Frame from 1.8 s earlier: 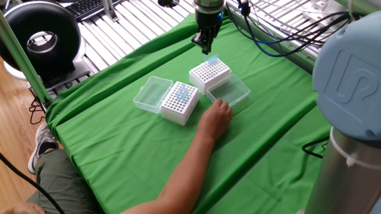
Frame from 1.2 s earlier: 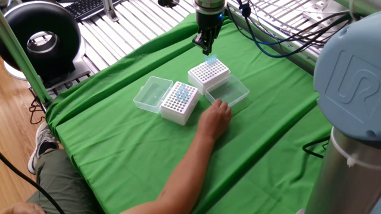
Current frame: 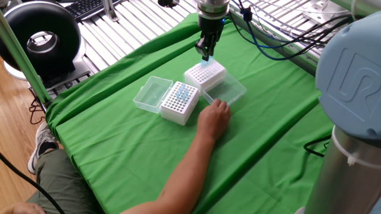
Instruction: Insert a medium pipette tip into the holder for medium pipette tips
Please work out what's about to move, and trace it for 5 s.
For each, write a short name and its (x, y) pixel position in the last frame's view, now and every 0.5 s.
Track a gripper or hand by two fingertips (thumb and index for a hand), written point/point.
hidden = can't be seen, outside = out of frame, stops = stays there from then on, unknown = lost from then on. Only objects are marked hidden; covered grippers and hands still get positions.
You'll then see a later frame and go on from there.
blue pipette tip: (204, 64) (196, 63) (196, 63) (196, 63) (196, 63) hidden hidden hidden hidden hidden hidden
human hand: (211, 105)/(216, 99) (205, 106)/(212, 98) (183, 114)/(196, 105) (179, 108)/(191, 109) (184, 108)/(193, 112) (186, 109)/(194, 112) stops
gripper: (204, 61)/(209, 55) (195, 67)/(201, 62) (184, 77)/(190, 72) (180, 81)/(187, 77) (179, 84)/(185, 80) (179, 85)/(186, 81) (180, 86)/(186, 83) (182, 88)/(186, 85) (183, 88)/(185, 87) (185, 87)/(186, 87) (186, 82)/(186, 82)

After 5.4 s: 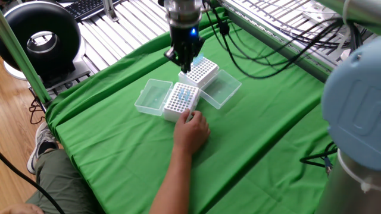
white tip box with clear lid: (168, 100) (161, 98) (158, 88) (159, 80) (161, 77) (163, 74) stops
blue pipette tip: (187, 77) (189, 63) (189, 53) (190, 53) (192, 56) (195, 59) stops
blue pipette tip: (180, 96) (167, 97) (156, 88) (153, 80) (153, 77) (154, 74) stops
blue pipette tip: (189, 93) (174, 95) (164, 87) (161, 79) (162, 76) (162, 73) stops
human hand: (188, 110)/(195, 111) (169, 116)/(180, 103) (156, 105)/(166, 93) (155, 95)/(164, 88) (161, 93)/(169, 87) (167, 90)/(174, 87) (166, 94)/(172, 90) (162, 100)/(167, 95) (160, 102)/(163, 97) stops
gripper: (186, 72)/(186, 72) (189, 56)/(189, 56) (189, 46)/(190, 45) (187, 45)/(188, 45) (191, 50)/(191, 50) (194, 54)/(195, 53) stops

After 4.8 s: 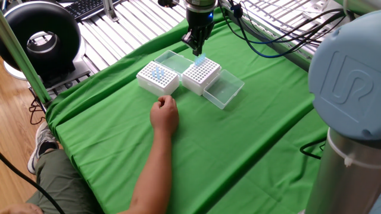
blue pipette tip: (154, 73) (154, 73) (154, 73) (154, 73) (154, 73) (154, 73) (154, 73) (155, 74) (157, 75) (159, 76) (161, 78)
gripper: (196, 54)/(196, 54) (196, 54)/(196, 54) (196, 55)/(197, 55) (195, 59)/(199, 55) (191, 62)/(195, 58) (175, 68)/(180, 65) (162, 73)/(169, 70) (155, 76)/(162, 73) (154, 77)/(161, 74) (156, 77)/(160, 76) (160, 77)/(161, 77)

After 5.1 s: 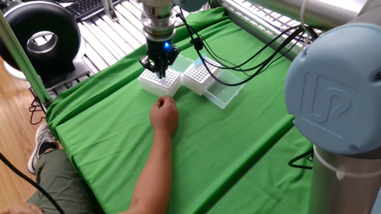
white tip box with clear lid: (165, 75) (167, 77) (168, 78) (168, 78) (168, 81) (168, 83) (170, 84) stops
blue pipette tip: (161, 78) (166, 77) (170, 73) (177, 65) (186, 62) (194, 59) (196, 60) (199, 62) stops
blue pipette tip: (165, 74) (168, 75) (171, 75) (171, 75) (173, 78) (174, 81) (177, 82) stops
human hand: (160, 102)/(163, 97) (160, 102)/(163, 97) (160, 102)/(163, 97) (160, 102)/(163, 97) (152, 97)/(158, 93) (143, 92)/(153, 89) (149, 96)/(159, 91) (155, 100)/(166, 94) stops
gripper: (161, 77)/(161, 77) (165, 74)/(165, 73) (169, 67)/(170, 67) (176, 60)/(176, 60) (183, 54)/(183, 54) (191, 52)/(191, 52) (197, 53)/(197, 53) (197, 55)/(198, 55) (197, 56)/(198, 56) (196, 60)/(201, 55) (191, 63)/(196, 59)

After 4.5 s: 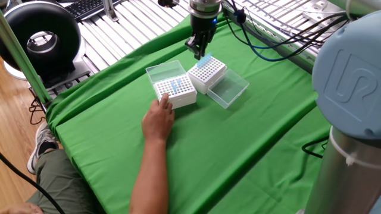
blue pipette tip: (179, 83) (179, 83) (179, 83) (179, 83) (179, 83) (179, 83) (180, 84) (181, 84) (182, 80) (185, 71) (186, 64)
gripper: (196, 59)/(201, 55) (191, 63)/(196, 59) (178, 71)/(184, 68) (176, 78)/(182, 74) (176, 82)/(182, 78) (177, 84)/(183, 80) (176, 84)/(181, 81) (181, 81)/(181, 81) (182, 77)/(182, 76) (182, 65)/(182, 65) (185, 57)/(186, 57)

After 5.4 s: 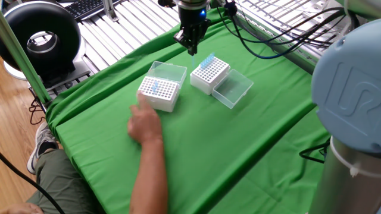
white tip holder with clear lid: (220, 81) (220, 81) (220, 81) (219, 82) (218, 83) (215, 85) stops
blue pipette tip: (193, 61) (198, 60) (199, 62) (199, 64) (199, 67) stops
human hand: (133, 106)/(139, 92) (199, 99)/(210, 90) (208, 99)/(217, 92) (208, 99)/(216, 93) (206, 100)/(213, 94) (197, 102)/(204, 95) (154, 100)/(164, 91) (133, 99)/(144, 90) (142, 98)/(150, 89) stops
gripper: (192, 54)/(192, 54) (197, 54)/(198, 54) (199, 55)/(199, 55) (199, 57)/(200, 57) (197, 62)/(201, 58) (196, 65)/(201, 61) (183, 69)/(188, 65) (163, 76)/(169, 73) (156, 80)/(162, 77) (157, 82)/(163, 80) (159, 84)/(166, 81)

